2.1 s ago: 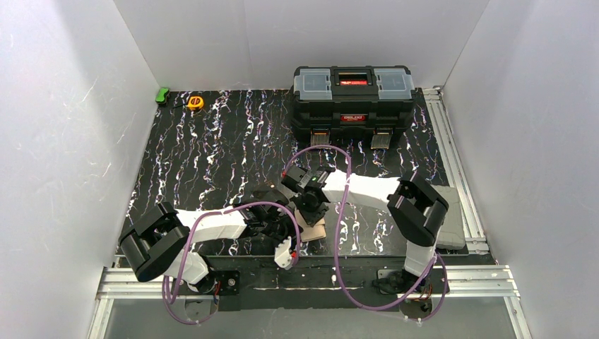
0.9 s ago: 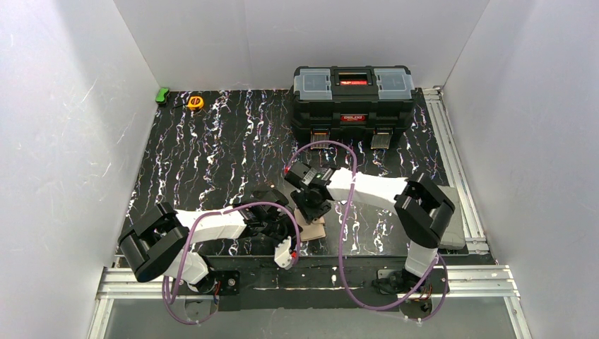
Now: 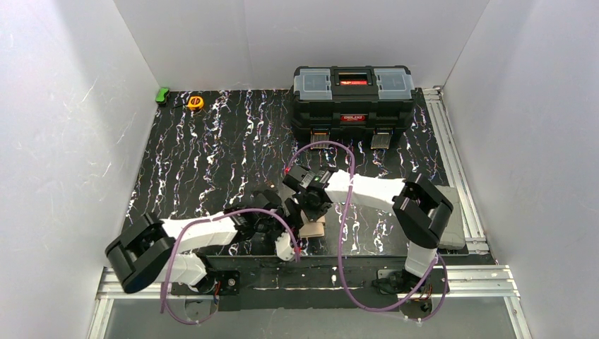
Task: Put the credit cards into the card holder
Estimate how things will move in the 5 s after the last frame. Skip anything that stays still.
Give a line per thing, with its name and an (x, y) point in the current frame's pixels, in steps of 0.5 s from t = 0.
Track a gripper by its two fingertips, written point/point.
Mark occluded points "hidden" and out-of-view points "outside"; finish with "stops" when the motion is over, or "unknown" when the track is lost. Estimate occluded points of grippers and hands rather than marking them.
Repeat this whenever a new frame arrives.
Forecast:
left gripper: (302, 224)/(291, 199) (279, 231)/(267, 214) (277, 223)/(271, 216) (282, 222)/(276, 216) (270, 231)/(264, 225) (282, 235)/(280, 225) (289, 239)/(289, 228) (292, 238)/(292, 226) (294, 235)/(294, 223) (296, 231)/(295, 221) (298, 231)/(301, 222)

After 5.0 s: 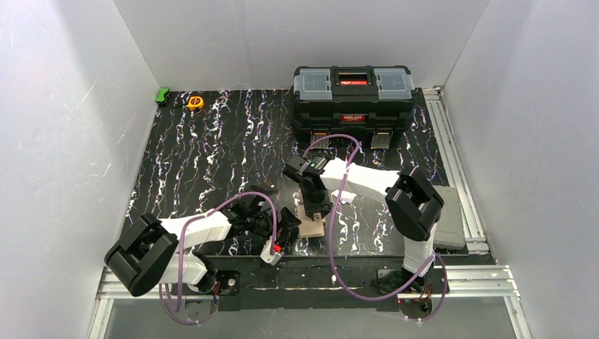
left gripper: (299, 231)/(301, 222) (300, 231)/(307, 224) (308, 229)/(301, 217) (308, 229)/(300, 216) (308, 229)/(299, 216) (308, 229)/(299, 216) (308, 229)/(299, 216) (308, 229)/(299, 216) (307, 230)/(298, 217) (286, 232)/(283, 221) (266, 223)/(261, 217)

